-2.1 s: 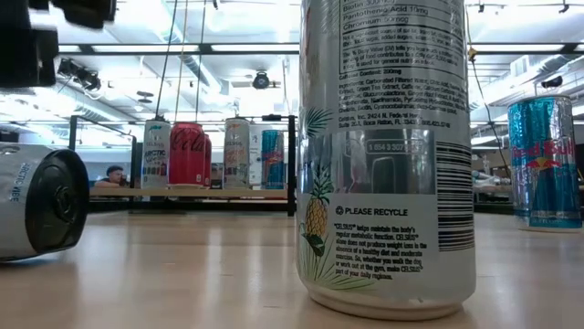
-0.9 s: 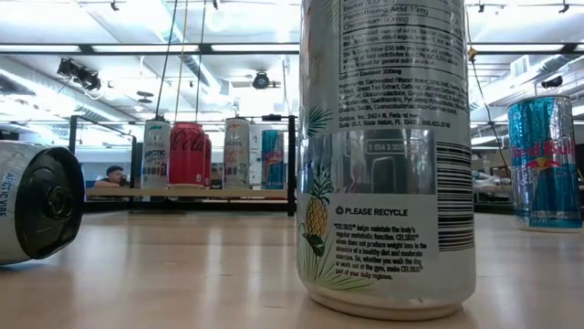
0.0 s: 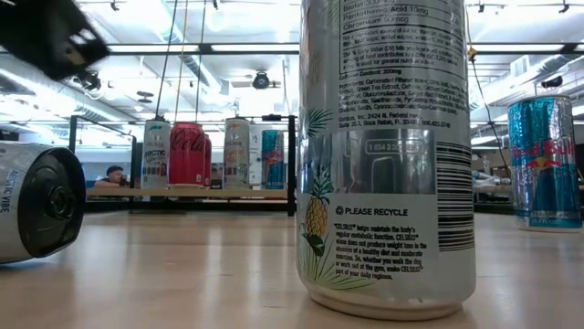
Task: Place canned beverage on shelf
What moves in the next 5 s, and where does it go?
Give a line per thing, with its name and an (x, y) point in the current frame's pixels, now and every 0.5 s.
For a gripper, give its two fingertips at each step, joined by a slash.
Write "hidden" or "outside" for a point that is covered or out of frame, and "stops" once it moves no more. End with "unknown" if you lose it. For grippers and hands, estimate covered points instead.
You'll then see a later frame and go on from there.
robot's left gripper: (55, 63)/outside (125, 107)/(94, 76) (131, 107)/(101, 78) (143, 107)/(121, 80) (145, 115)/(135, 97) (93, 147)/(85, 123) (39, 157)/outside outside outside outside outside
robot's right gripper: (340, 90)/(367, 99) (337, 86)/(363, 100) (294, 50)/(327, 85) (276, 37)/(313, 77) outside/(266, 39) outside outside outside outside outside outside

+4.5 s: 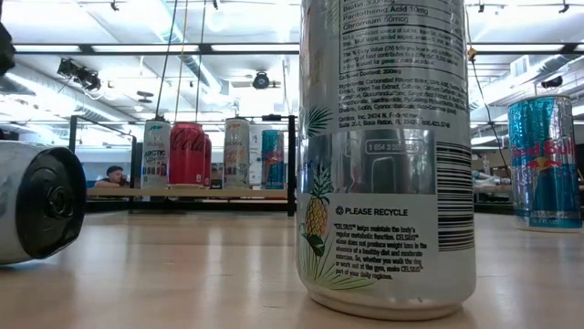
white Celsius Arctic Vibe can: (30, 202) (35, 202) (38, 202) (36, 201) (42, 194) (96, 144) (160, 18) (109, 2) (120, 9) (114, 6) (109, 5)
robot's left gripper: outside outside outside outside outside (41, 215)/outside (183, 60)/(179, 37) outside (131, 23)/(141, 10) (124, 29)/(136, 17) outside

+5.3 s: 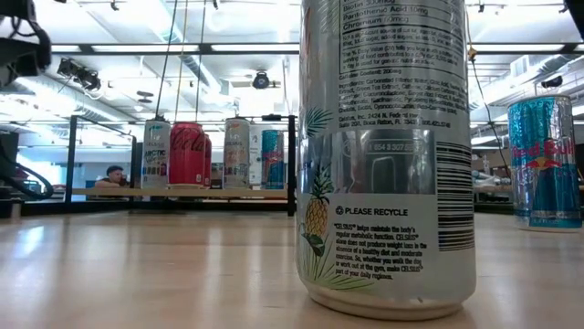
white Celsius Arctic Vibe can: hidden hidden hidden hidden hidden (173, 11) (160, 38) (148, 68) (143, 81) (146, 79) (148, 79)
robot's left gripper: outside outside outside outside outside (181, 13)/outside (164, 63)/(177, 52) (148, 92)/(165, 84) (140, 103)/(159, 96) (145, 101)/(163, 93) (147, 101)/(164, 93)

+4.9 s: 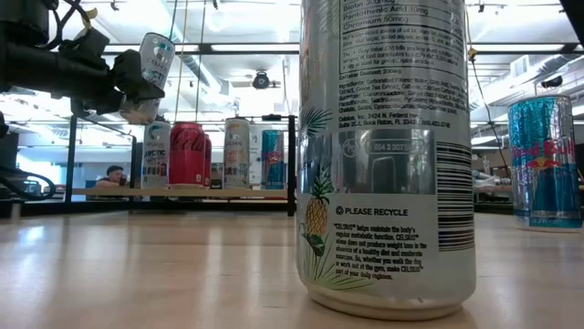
white Celsius Arctic Vibe can: (148, 79) (149, 79) (155, 72) (161, 64) (164, 52) (160, 34) (174, 14) (210, 10) (224, 12) (225, 16) (227, 21)
robot's left gripper: (147, 101)/(164, 93) (147, 101)/(164, 94) (164, 91)/(175, 80) (170, 90)/(177, 78) (173, 84)/(177, 68) (173, 59)/(172, 34) (189, 35)/(187, 10) (227, 28)/(230, 6) (237, 33)/(241, 11) stops
robot's right gripper: outside outside outside outside/(226, 17) outside/(232, 23) outside outside outside outside/(216, 1) outside/(217, 2) outside/(218, 15)

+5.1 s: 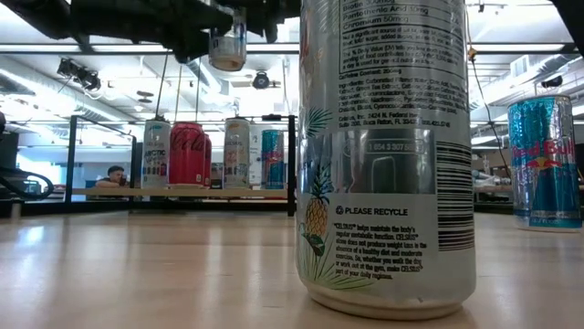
white Celsius Arctic Vibe can: (227, 22) (236, 35) (238, 44) (242, 55) (245, 61) (243, 59) (241, 56) (243, 55) (244, 56) (228, 64) (189, 84)
robot's left gripper: (234, 41)/(235, 20) (212, 32)/(210, 13) (211, 9)/outside (229, 25)/outside (235, 39)/(225, 2) (227, 40)/(212, 2) (233, 45)/(217, 5) (247, 43)/(225, 6) (245, 39)/(226, 15) (238, 47)/(220, 26) (199, 67)/(180, 52)
robot's right gripper: outside/(218, 16) (221, 18)/(226, 37) (219, 17)/(223, 42) (223, 36)/(228, 63) (227, 44)/(232, 71) (230, 51)/(236, 76) (222, 39)/(228, 65) (224, 39)/(229, 67) (224, 39)/(229, 67) (222, 27)/(228, 66) (232, 22)/(233, 68)

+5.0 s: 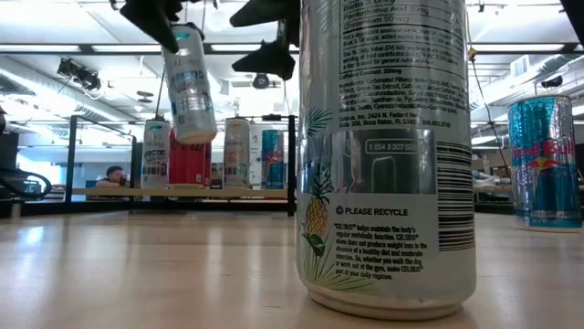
white Celsius Arctic Vibe can: (189, 84) (147, 106) (142, 118) (141, 131) (140, 143) (140, 148) stops
robot's left gripper: (199, 67)/(180, 52) (155, 94)/(145, 84) (148, 101)/(143, 94) (149, 113)/(150, 108) (144, 128)/(148, 122) (145, 131)/(150, 125) (147, 128)/(153, 122) (142, 113)/(151, 107) (139, 113)/(153, 108) (143, 115)/(157, 109) (145, 119)/(158, 113)
robot's right gripper: (232, 22)/(233, 68) outside/(244, 46) (252, 6)/(248, 50) (256, 12)/(250, 53) (259, 16)/(253, 58) stops

